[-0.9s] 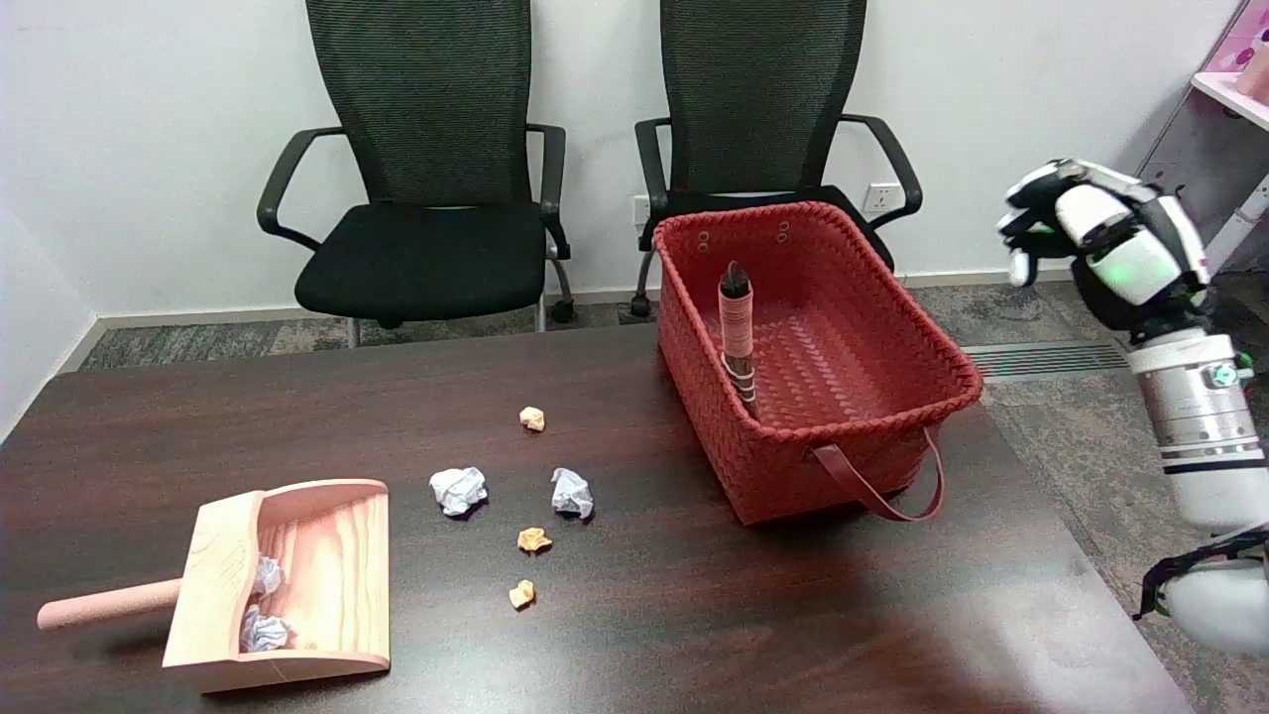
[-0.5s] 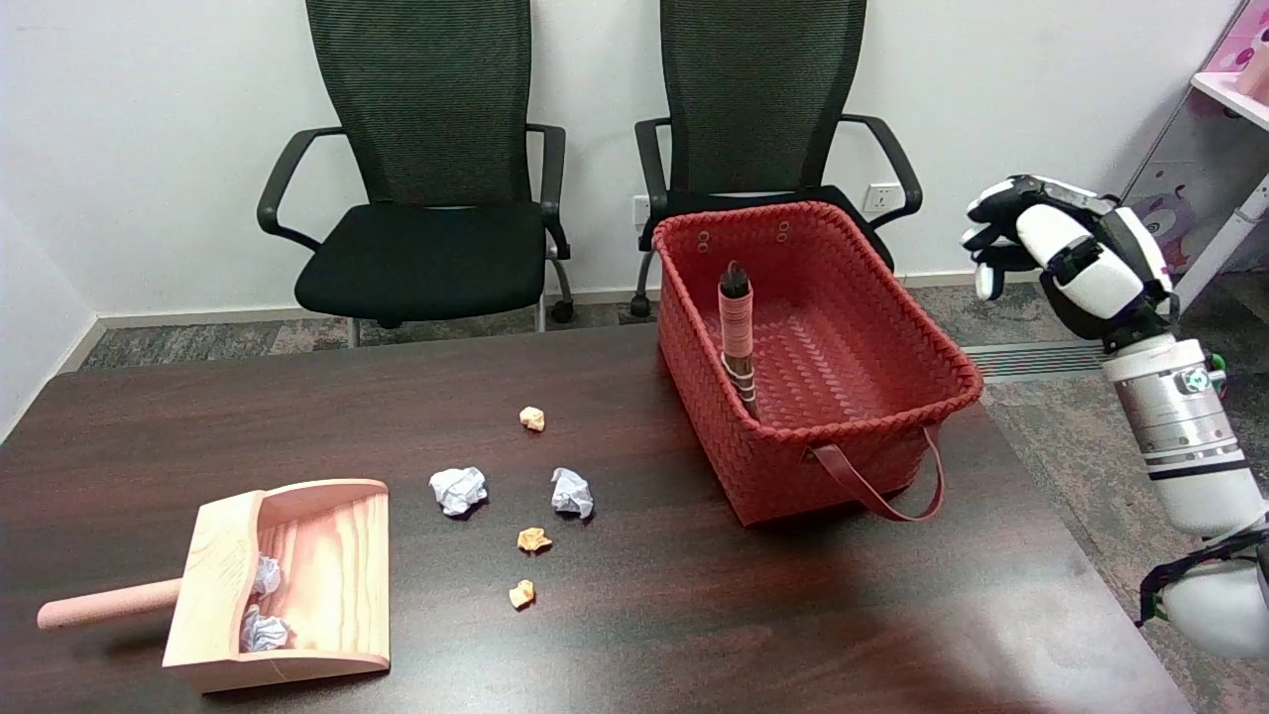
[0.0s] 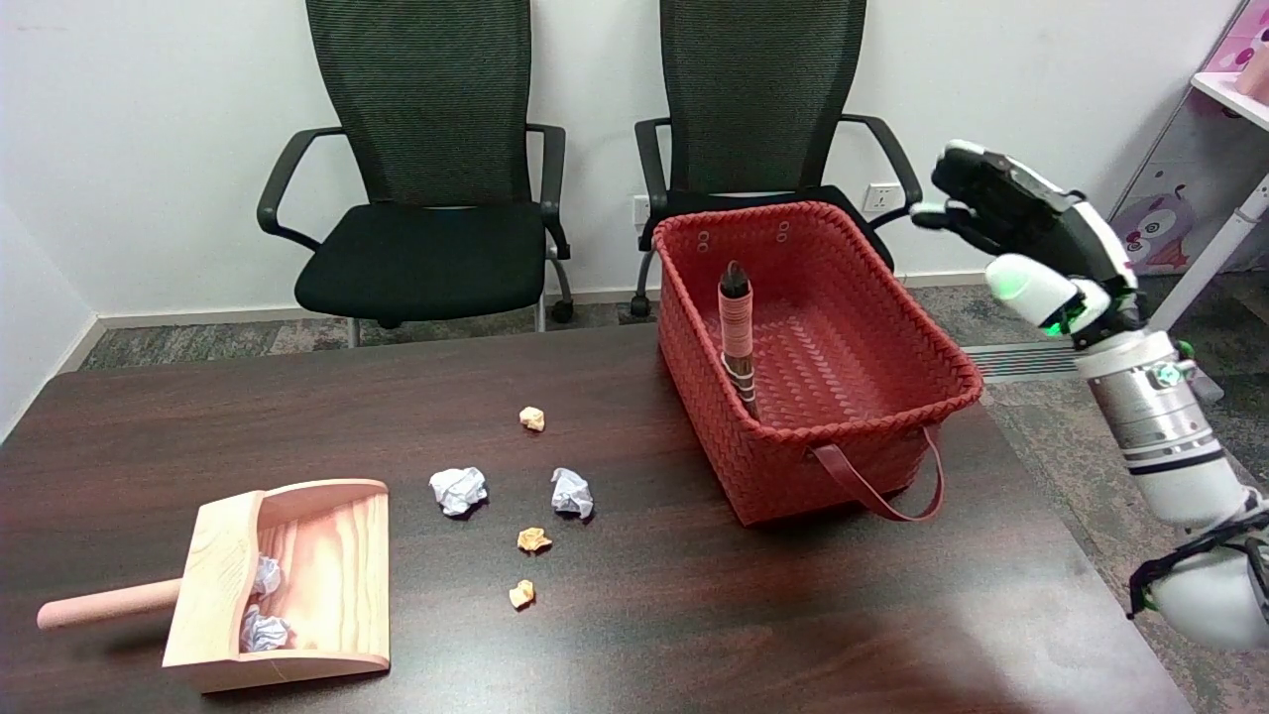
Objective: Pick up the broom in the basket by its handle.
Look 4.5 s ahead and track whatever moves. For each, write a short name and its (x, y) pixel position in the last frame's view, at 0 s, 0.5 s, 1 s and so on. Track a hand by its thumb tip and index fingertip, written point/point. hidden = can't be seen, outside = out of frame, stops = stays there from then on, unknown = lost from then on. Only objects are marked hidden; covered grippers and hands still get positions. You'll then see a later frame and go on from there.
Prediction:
small broom with pink handle: (744, 369) (744, 369) (744, 369) (744, 369) (744, 369) (742, 370) (743, 376) (749, 367) (757, 355) (761, 347)
five-fingered robot hand: (993, 276)/(952, 149) (910, 305)/(859, 137) (826, 297)/(778, 160) (764, 302)/(723, 189) (707, 327)/(677, 212) (674, 343)/(646, 248) (656, 351)/(634, 294) (654, 329)/(648, 291) (657, 298)/(668, 275) (658, 280)/(680, 266)

